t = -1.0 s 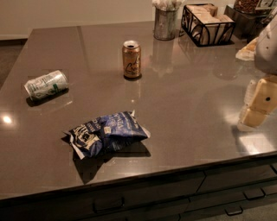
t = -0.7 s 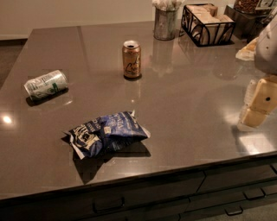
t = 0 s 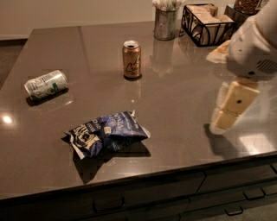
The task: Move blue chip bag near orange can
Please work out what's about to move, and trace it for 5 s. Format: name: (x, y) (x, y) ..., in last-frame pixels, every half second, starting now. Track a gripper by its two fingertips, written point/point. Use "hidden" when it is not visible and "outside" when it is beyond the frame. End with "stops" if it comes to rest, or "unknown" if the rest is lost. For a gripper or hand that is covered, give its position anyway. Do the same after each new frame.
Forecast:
blue chip bag: (106, 135) (106, 135) (106, 135) (106, 135) (106, 135) (107, 133) (110, 126) (117, 105) (124, 86) (130, 81) (133, 79)
robot gripper: (216, 131)/(207, 58) (178, 140)/(168, 68) (147, 151)/(136, 80) (131, 159)/(121, 91) (124, 161)/(115, 98) (126, 148)/(122, 111) (129, 129)/(127, 118) (135, 106)/(133, 98) (140, 88)/(138, 81) (146, 83)/(144, 76) (148, 83)/(146, 72)

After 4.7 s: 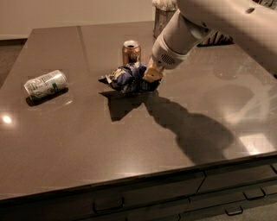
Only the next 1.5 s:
blue chip bag: (132, 79) (134, 79) (136, 80) (137, 81)
robot gripper: (148, 81)/(146, 74) (148, 84)/(146, 72) (149, 87)/(147, 69) (149, 88)/(147, 68)

